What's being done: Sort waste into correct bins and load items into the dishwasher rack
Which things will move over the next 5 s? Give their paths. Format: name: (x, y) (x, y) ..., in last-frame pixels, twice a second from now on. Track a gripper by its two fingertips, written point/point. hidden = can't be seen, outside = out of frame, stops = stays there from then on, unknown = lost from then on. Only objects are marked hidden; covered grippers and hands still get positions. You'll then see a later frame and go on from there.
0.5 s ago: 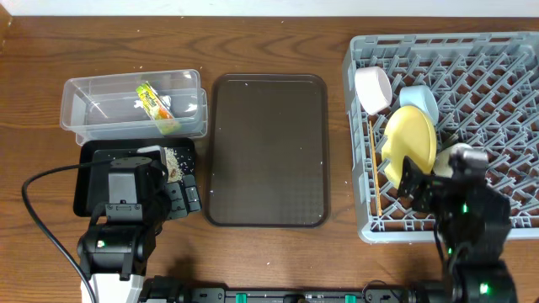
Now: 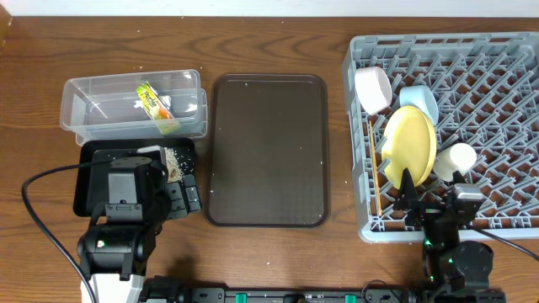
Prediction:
robot's left gripper: (151, 189)/(194, 182) (151, 189)/(194, 182) (151, 189)/(194, 182) (151, 189)/(194, 182) (151, 192)/(195, 185) (151, 178)/(194, 174) (151, 173)/(195, 171) stops

